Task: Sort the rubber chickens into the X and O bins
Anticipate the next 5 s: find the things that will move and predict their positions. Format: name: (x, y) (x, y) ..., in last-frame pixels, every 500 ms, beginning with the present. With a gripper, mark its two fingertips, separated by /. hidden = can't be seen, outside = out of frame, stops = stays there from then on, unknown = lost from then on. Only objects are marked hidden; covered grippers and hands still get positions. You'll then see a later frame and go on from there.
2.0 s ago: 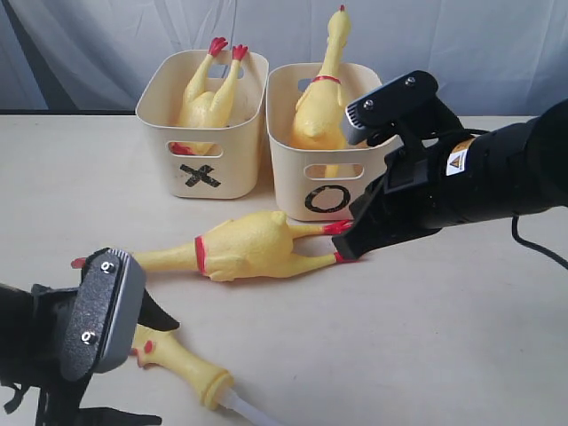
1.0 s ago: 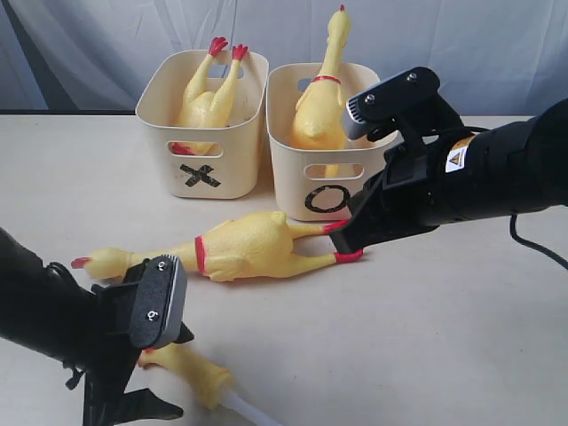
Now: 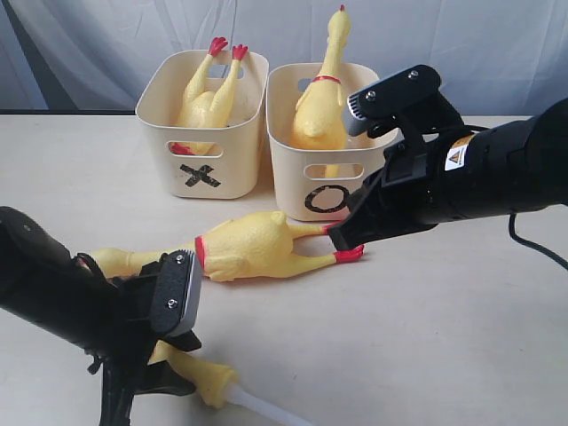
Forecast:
rubber chicken head with white tube: (193, 371) (177, 333) (161, 295) (164, 106) (194, 56) (199, 61) (198, 85) (206, 103) (217, 130) stops
robot's left gripper: (200, 348)/(194, 393) (199, 361)/(197, 382) (177, 310)/(185, 322) (172, 84)/(187, 89) (201, 32)/(215, 38) (206, 39)/(217, 45) (199, 72)/(210, 76) (194, 76)/(223, 89) (195, 56)/(231, 72) (180, 107)/(180, 108) (117, 186)/(118, 186)
robot's right gripper: (352, 206)/(352, 206) (352, 206)/(352, 206) (363, 164)/(363, 164) (374, 144)/(374, 144) (374, 144)/(374, 144) (374, 146)/(374, 146) (373, 146)/(374, 146) (373, 146)/(373, 146) (373, 146)/(373, 146) (373, 148)/(373, 148) (375, 158)/(375, 158)

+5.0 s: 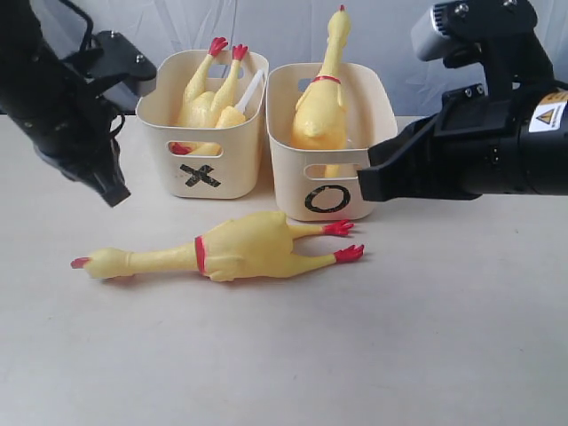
robot's left gripper: (117, 186)/(118, 186) (96, 246)/(97, 246) (46, 279)/(46, 280) outside outside stops
robot's right gripper: (375, 158)/(375, 158) (342, 178)/(342, 178) (272, 166)/(272, 166) (136, 210)/(136, 210) (137, 242)/(139, 237) (125, 261)/(144, 216) (122, 265)/(138, 222) (124, 269)/(138, 226) (131, 271)/(139, 245) (133, 284)/(142, 244) (133, 270)/(137, 251)

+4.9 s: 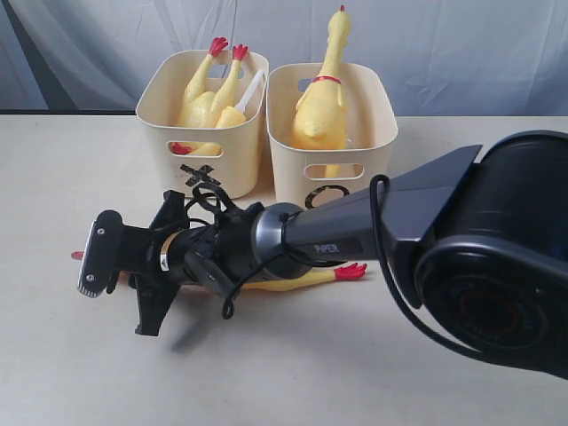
whole yellow rubber chicken: (232, 260) (202, 212) (230, 114) (325, 51) (358, 22) (371, 16) (367, 18) (365, 13) (379, 18) (399, 30) (408, 35)
robot's right gripper: (133, 271)/(137, 251) (85, 162)/(100, 146) outside outside outside outside outside outside outside outside outside

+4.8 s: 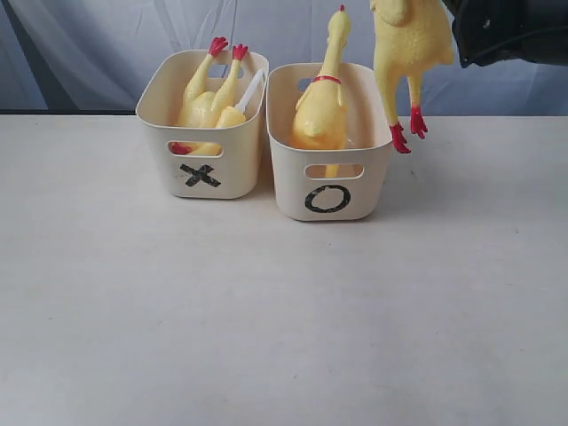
whole yellow rubber chicken: (411, 37) (404, 31) (397, 25) (398, 19) (410, 15) (422, 10) (413, 14) (399, 25) (385, 42) (371, 59) (359, 79)

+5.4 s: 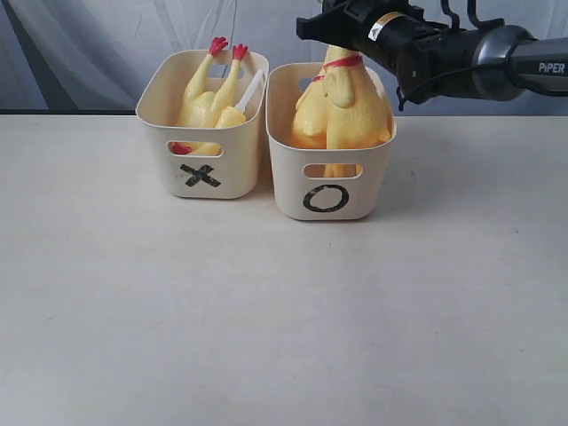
robot's right gripper: (329, 6)/(344, 4) outside outside (410, 23)/(414, 22) (454, 53)/(459, 53) (452, 55)/(456, 55) (478, 17)/(483, 18) outside outside outside outside

